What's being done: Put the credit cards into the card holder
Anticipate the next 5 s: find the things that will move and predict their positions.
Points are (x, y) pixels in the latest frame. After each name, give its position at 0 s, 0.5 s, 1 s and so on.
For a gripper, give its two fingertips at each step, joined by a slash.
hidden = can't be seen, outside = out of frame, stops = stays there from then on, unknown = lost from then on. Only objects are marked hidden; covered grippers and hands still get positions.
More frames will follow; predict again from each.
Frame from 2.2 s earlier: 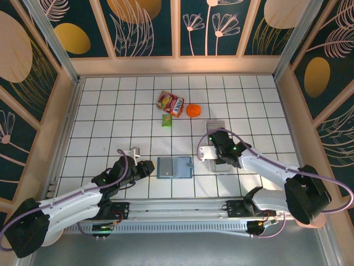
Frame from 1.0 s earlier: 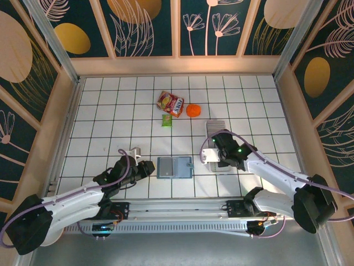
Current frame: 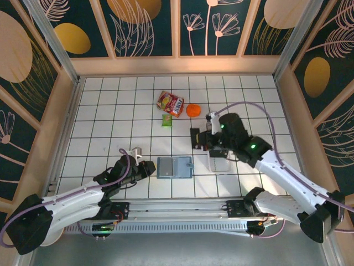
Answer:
black credit card: (195, 138) (180, 162) (178, 165) (176, 165) (176, 165) (175, 166) (174, 166) (170, 165) stops
robot's right gripper: (198, 137)/(198, 137) (183, 162)/(183, 162) (180, 162)/(180, 162) (178, 162)/(178, 162) (178, 163)/(178, 163) (177, 164)/(177, 164) (176, 164)/(176, 164) (174, 164)/(174, 164) (170, 163)/(171, 163) (173, 165)/(177, 165) (172, 164)/(176, 164)

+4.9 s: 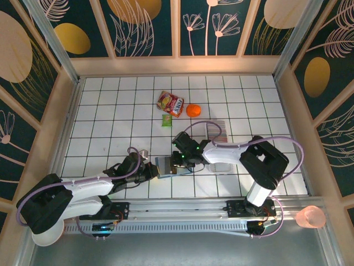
black credit card: (170, 165) (168, 165) (166, 165) (165, 165) (164, 165) (160, 165) (160, 165) (160, 165) (161, 165) (162, 165) (164, 165)
robot's left gripper: (158, 171)/(158, 171) (158, 171)/(158, 171) (158, 171)/(158, 171) (155, 169)/(157, 168) (150, 167)/(155, 165) (151, 168)/(155, 166) (151, 168)/(157, 166) (151, 168)/(157, 165) (152, 167)/(157, 165) stops
robot's right gripper: (173, 164)/(177, 164) (169, 165)/(174, 165) (166, 162)/(171, 162) (169, 162)/(172, 162) (170, 164)/(172, 164) (166, 165)/(166, 165) (169, 165)/(169, 165) (169, 166)/(169, 166) (165, 166)/(165, 166) (165, 166)/(165, 166) (168, 161)/(170, 161)

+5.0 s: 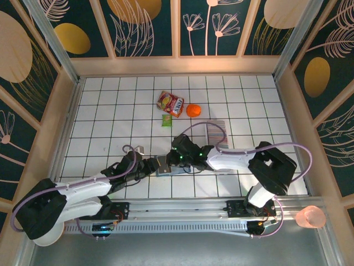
blue card holder: (173, 164) (173, 165) (173, 165) (173, 165) (173, 164) (172, 163) (170, 162) (166, 161) stops
black credit card: (164, 165) (164, 165) (164, 165) (164, 165) (164, 164) (164, 162) (162, 161) (158, 161) stops
robot's left gripper: (154, 166)/(158, 163) (153, 167)/(159, 164) (153, 168)/(159, 165) (155, 167)/(161, 164) (159, 166)/(165, 163) (167, 162)/(170, 160) (157, 161)/(158, 160) (154, 160)/(155, 160) stops
robot's right gripper: (168, 160)/(170, 161) (174, 163)/(174, 163) (175, 164)/(175, 164) (175, 164)/(175, 164) (175, 163)/(175, 163) (176, 163)/(176, 163) (179, 156)/(181, 157) (178, 155)/(189, 156) (171, 156)/(181, 155) (178, 154)/(182, 154) (181, 155)/(184, 155)

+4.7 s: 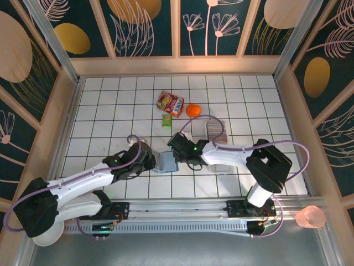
robot's left gripper: (152, 160)/(153, 160) (152, 160)/(153, 160) (152, 160)/(153, 160) (152, 161)/(153, 160) (152, 161)/(156, 160) (165, 158)/(170, 157) (163, 161)/(165, 161) (163, 162)/(163, 162) stops
robot's right gripper: (180, 154)/(182, 154) (182, 155)/(185, 155) (181, 157)/(185, 157) (181, 157)/(183, 157) (183, 158)/(183, 158) (185, 159)/(185, 159) (184, 158)/(184, 158) (183, 158)/(183, 158) (176, 157)/(176, 157) (171, 158)/(171, 158) (169, 159)/(169, 159)

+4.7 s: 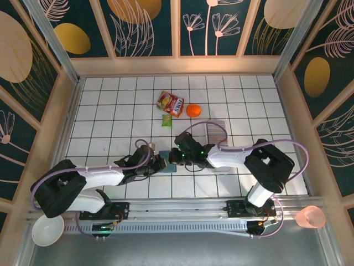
blue card holder: (168, 161) (168, 161) (168, 161) (167, 161) (166, 159) (165, 153) stops
robot's left gripper: (165, 164)/(165, 164) (165, 164)/(165, 164) (165, 164)/(165, 164) (164, 164)/(164, 164) (157, 161)/(158, 161) (134, 147)/(145, 143) (121, 126)/(142, 121) (86, 121)/(106, 111) (83, 133)/(102, 124) (90, 128)/(109, 122) (90, 125)/(109, 120)
robot's right gripper: (170, 159)/(170, 159) (169, 159)/(169, 159) (168, 160)/(168, 160) (168, 160)/(168, 160) (168, 159)/(168, 159) (157, 138)/(163, 138) (183, 110)/(194, 107) (234, 106)/(256, 106) (237, 125)/(256, 127) (237, 122)/(255, 125) (237, 120)/(255, 122)

